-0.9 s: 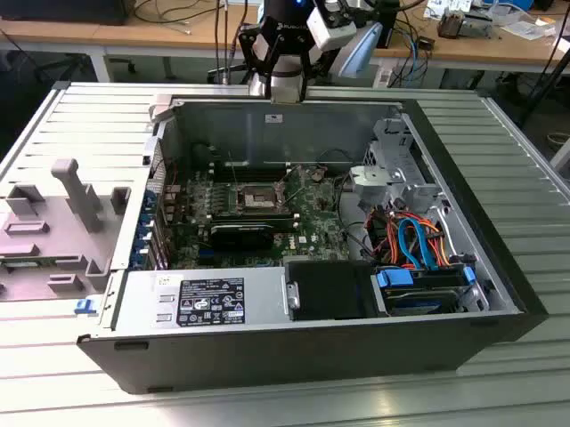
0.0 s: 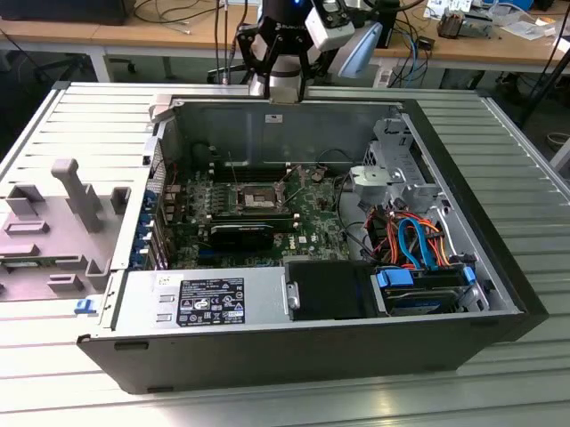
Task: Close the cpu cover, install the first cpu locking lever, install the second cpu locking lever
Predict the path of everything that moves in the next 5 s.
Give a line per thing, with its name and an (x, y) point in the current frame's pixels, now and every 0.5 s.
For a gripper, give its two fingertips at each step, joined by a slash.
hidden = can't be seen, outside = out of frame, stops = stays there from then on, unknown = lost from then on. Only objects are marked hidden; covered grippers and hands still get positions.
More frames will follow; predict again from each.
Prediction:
silver CPU chip: (283, 95) (282, 96) (281, 96) (280, 96) (278, 97) (277, 97) (277, 98) (276, 99) stops

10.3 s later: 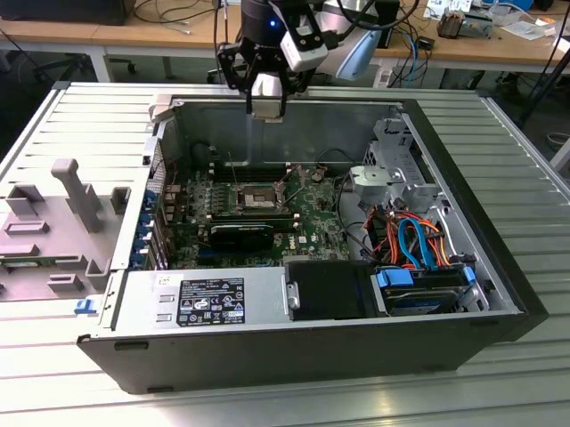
silver CPU chip: (265, 109) (265, 111) (264, 112) (264, 113) (263, 114) (262, 115) (262, 116) (261, 117) stops
gripper: (279, 112)/(251, 111) (279, 113)/(250, 112) (278, 114)/(250, 113) (277, 115)/(249, 114) (276, 116)/(248, 115) (276, 117)/(248, 116) (275, 118)/(247, 117) (275, 119)/(247, 118) stops

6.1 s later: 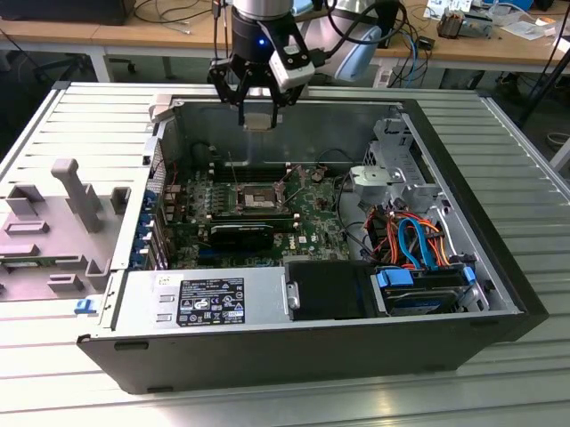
silver CPU chip: (257, 122) (256, 123) (255, 125) (255, 125) (255, 126) (254, 127) (253, 128) (253, 129) stops

